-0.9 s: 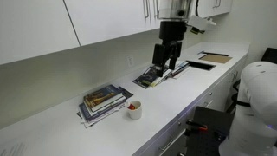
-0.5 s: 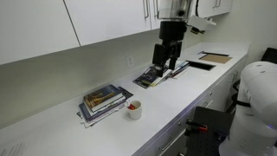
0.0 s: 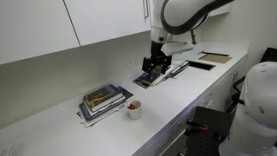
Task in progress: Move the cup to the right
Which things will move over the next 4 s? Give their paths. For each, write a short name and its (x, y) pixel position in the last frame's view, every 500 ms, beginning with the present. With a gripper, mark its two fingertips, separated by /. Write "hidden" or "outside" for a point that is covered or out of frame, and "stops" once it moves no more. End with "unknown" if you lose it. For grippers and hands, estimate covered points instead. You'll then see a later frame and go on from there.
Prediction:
white cup with red contents: (135, 110) (135, 110) (135, 110) (135, 110) (137, 107) (147, 103) (158, 99) (161, 98) (162, 97)
gripper: (161, 74)/(148, 78) (158, 91)/(144, 95) (149, 98)/(137, 102) (144, 104)/(140, 106) (140, 103)/(138, 103) (153, 96)/(152, 96) (166, 94)/(165, 94) (169, 93)/(168, 93) (169, 94)/(167, 94)

